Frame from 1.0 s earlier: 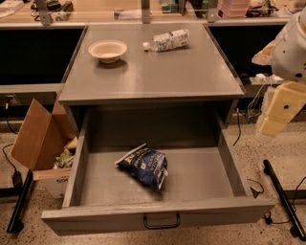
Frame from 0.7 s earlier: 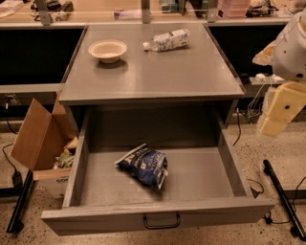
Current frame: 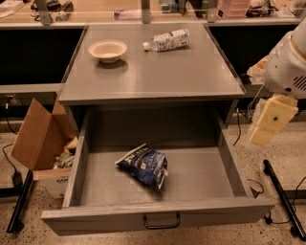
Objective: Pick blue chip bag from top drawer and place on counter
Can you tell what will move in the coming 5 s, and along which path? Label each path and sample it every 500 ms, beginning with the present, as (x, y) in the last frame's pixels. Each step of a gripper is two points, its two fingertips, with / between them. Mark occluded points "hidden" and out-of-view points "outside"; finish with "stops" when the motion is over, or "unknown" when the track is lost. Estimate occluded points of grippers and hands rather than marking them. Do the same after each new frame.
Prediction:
blue chip bag: (144, 166) (144, 166) (144, 166) (144, 166) (144, 166) (144, 166) (144, 166) (140, 161) (138, 158) (141, 156) (147, 151)
robot gripper with yellow fingers: (254, 146)/(248, 73) (233, 162)/(233, 91) (206, 173)/(207, 108) (188, 177)/(189, 118) (177, 179)/(178, 124) (168, 182)/(169, 132) (160, 186)/(162, 143) (156, 180)/(158, 155) (157, 165)/(156, 155) (160, 158)/(160, 151) (167, 152)/(167, 145)

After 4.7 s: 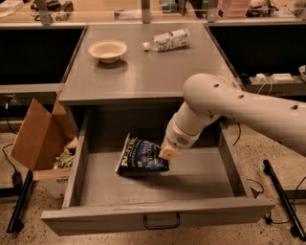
blue chip bag: (142, 156) (150, 149) (157, 143) (166, 120) (173, 102) (177, 87) (181, 58) (184, 47) (185, 45) (186, 50) (185, 62)
robot gripper with yellow fingers: (162, 156)/(162, 149) (169, 150)/(170, 143) (177, 143)/(179, 137) (187, 123)/(189, 116) (195, 104)/(197, 97) (200, 89)/(203, 82) (205, 58)/(208, 52) (204, 44)/(207, 38) (203, 40)/(206, 35) (201, 44)/(208, 34) (196, 53)/(213, 29)

